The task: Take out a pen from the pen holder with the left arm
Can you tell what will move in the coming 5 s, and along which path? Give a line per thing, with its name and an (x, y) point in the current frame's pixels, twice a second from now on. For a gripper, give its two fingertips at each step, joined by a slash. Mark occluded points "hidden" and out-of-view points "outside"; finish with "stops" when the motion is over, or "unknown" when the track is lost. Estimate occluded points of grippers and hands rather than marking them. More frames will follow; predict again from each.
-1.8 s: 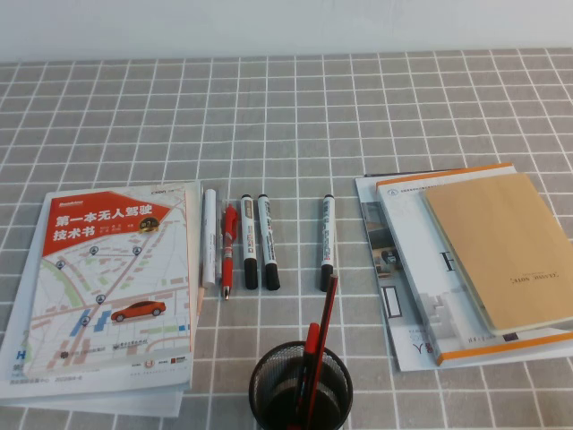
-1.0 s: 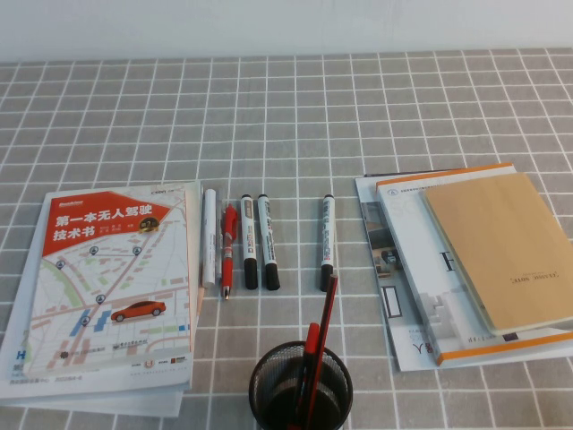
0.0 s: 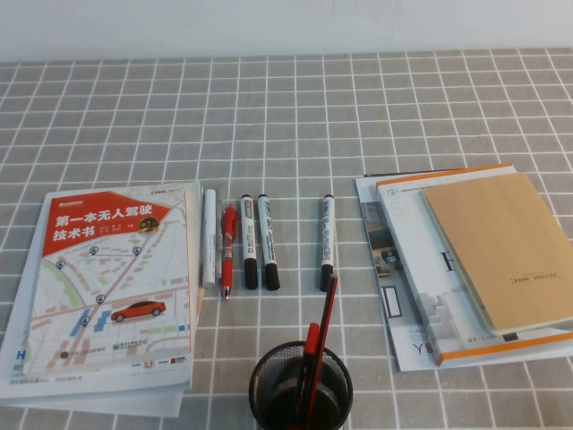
dark red pencil: (320, 357) (320, 357) (320, 357) (320, 357) (320, 357) (320, 357) (320, 357) (320, 357) (327, 360) (339, 367) (347, 370)
black robot gripper: outside outside outside (161, 365)/(154, 348) (220, 354)/(206, 329) (279, 343)/(257, 311) (338, 331)/(309, 292) (332, 341)/(307, 302) (333, 349)/(310, 314) (336, 356)/(315, 328) (338, 360)/(319, 337)

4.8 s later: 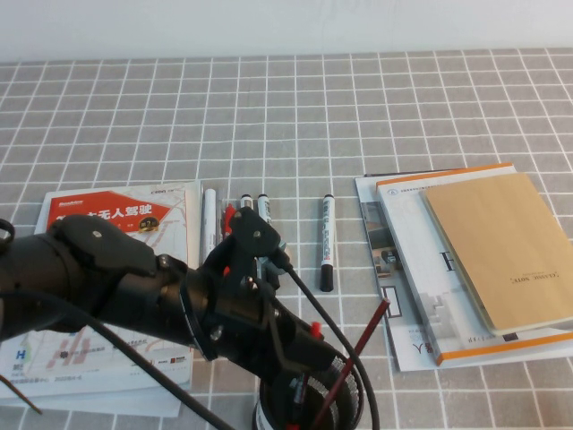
dark red pencil: (346, 371) (348, 369) (349, 367) (328, 362) (314, 353) stops
black mesh pen holder: (309, 400) (310, 401) (312, 402) (294, 391) (294, 391) stops
black pen with red cap: (304, 381) (301, 380) (299, 380) (300, 369) (300, 370) (300, 370) (299, 369) (298, 367) stops
black robot gripper: (338, 360)/(319, 337) (337, 359)/(321, 338) (335, 357)/(322, 339) (329, 351)/(307, 318) (318, 321)/(291, 284) (330, 320)/(305, 286) (330, 324)/(312, 299) (334, 320)/(323, 306) (342, 296)/(327, 276) (350, 272)/(331, 246) (351, 281)/(332, 254)

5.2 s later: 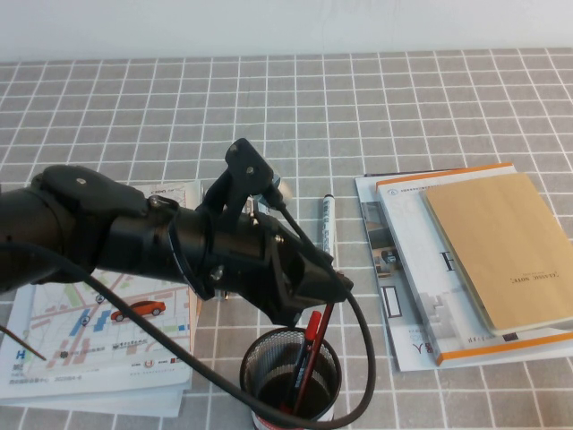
dark red pencil: (314, 353) (318, 342) (320, 284) (321, 194) (330, 195) (340, 219) (351, 242) (355, 252) (355, 258) stops
black robot gripper: (351, 288)/(333, 261) (356, 268)/(349, 254) (355, 202)/(351, 195) (350, 105)/(343, 100) (351, 110)/(343, 108) (352, 142)/(344, 141) (354, 174)/(346, 174) (359, 187)/(351, 188) (363, 189)/(346, 194) (363, 111)/(346, 112) (363, 52)/(346, 50)

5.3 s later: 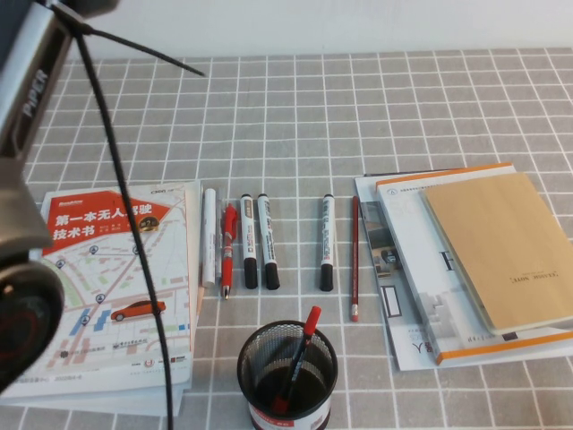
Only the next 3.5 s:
black robot gripper: outside (528, 43)/(510, 43) outside (122, 79)/(118, 64) outside outside outside (13, 410)/(9, 399)

